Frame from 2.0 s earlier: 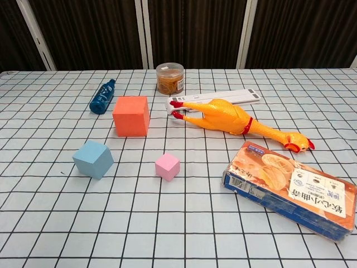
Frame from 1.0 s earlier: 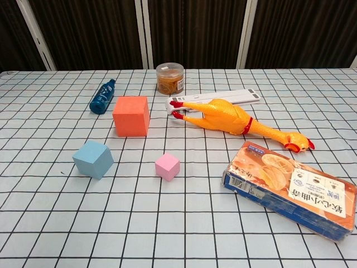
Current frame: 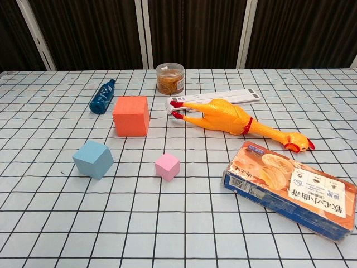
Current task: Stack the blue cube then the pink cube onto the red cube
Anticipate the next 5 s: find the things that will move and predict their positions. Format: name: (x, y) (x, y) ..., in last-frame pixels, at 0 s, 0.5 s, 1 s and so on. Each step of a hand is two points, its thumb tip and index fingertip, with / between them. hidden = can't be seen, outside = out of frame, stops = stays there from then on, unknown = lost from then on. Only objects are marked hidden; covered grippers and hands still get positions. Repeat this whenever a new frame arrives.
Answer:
light blue cube: (93, 160) (93, 160) (93, 160) (93, 160) (93, 160) (93, 160) (93, 160) (92, 161) (91, 158) (87, 125) (93, 93)
robot hand with orange fingertips: outside outside (0, 136)/(39, 87) (29, 148)/(72, 103) (53, 165)/(93, 123) (66, 167)/(102, 131) (75, 169)/(104, 138) (80, 168)/(102, 145) (81, 164)/(100, 144) (77, 132)/(92, 110) (85, 100)/(95, 78)

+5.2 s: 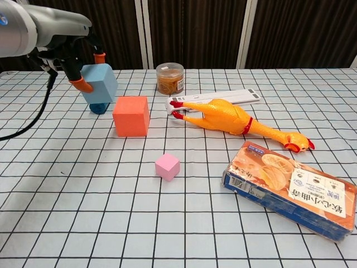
light blue cube: (99, 84) (105, 82) (109, 82) (115, 83) (117, 88) (119, 91) (122, 93) stops
robot hand with orange fingertips: (92, 90)/(100, 68) (100, 88)/(108, 67) (105, 88)/(110, 68) (113, 90)/(116, 70) (114, 94)/(120, 74) (116, 97)/(122, 78) (118, 99)/(124, 81) stops

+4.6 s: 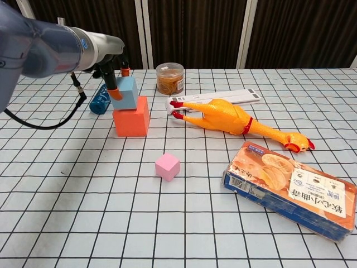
robot hand with orange fingertips: (121, 99)/(126, 80) (119, 99)/(124, 80) (120, 97)/(125, 79) (121, 95)/(127, 78) (124, 96)/(131, 77) (109, 76)/(120, 51) (122, 77)/(143, 49) (132, 118)/(158, 93) (144, 146)/(168, 122) (155, 165)/(177, 142) (159, 168)/(180, 146)

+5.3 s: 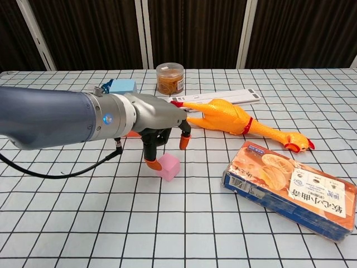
small pink cube: (167, 167) (167, 167) (168, 167) (168, 167) (168, 165) (165, 164) (157, 128) (149, 81) (129, 58) (112, 60) (111, 61)
robot hand with orange fingertips: (161, 169)/(182, 149) (159, 173)/(178, 154) (164, 175)/(183, 157) (160, 173)/(177, 156) (166, 171)/(178, 159) (163, 170)/(175, 158) (156, 134)/(166, 121) (149, 86)/(157, 70) (131, 63)/(136, 47) (115, 64)/(117, 49) (114, 65)/(115, 51)

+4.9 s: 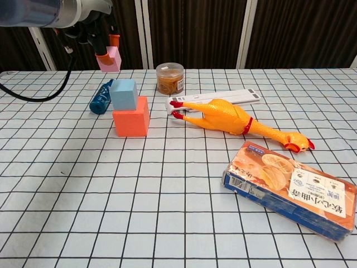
small pink cube: (109, 59) (117, 68) (109, 59) (109, 64) (112, 69) (113, 72) (114, 74) (118, 75) stops
robot hand with orange fingertips: (112, 64)/(114, 49) (120, 70)/(120, 58) (113, 62)/(114, 49) (113, 67)/(115, 55) (115, 73)/(119, 60) (117, 75)/(119, 63) (117, 77)/(119, 64) (120, 78)/(123, 66) stops

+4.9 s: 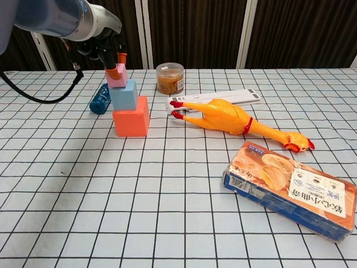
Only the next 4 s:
robot hand with orange fingertips: (118, 78)/(121, 66) (122, 81)/(124, 68) (120, 79)/(123, 67) (122, 76)/(126, 66) (114, 68)/(118, 58) (95, 56)/(111, 34) outside outside outside

